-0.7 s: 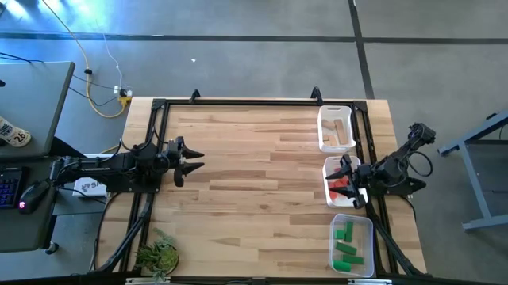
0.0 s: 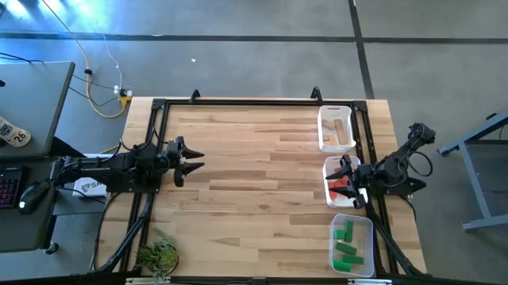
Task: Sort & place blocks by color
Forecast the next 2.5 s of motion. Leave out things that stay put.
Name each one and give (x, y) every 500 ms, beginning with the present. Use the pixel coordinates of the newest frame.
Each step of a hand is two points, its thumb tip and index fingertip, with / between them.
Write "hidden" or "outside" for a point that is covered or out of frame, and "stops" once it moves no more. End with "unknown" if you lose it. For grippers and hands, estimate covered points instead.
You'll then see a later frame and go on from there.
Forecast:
human hand: outside outside outside outside (4, 209)/(23, 197) (13, 203)/(28, 191)

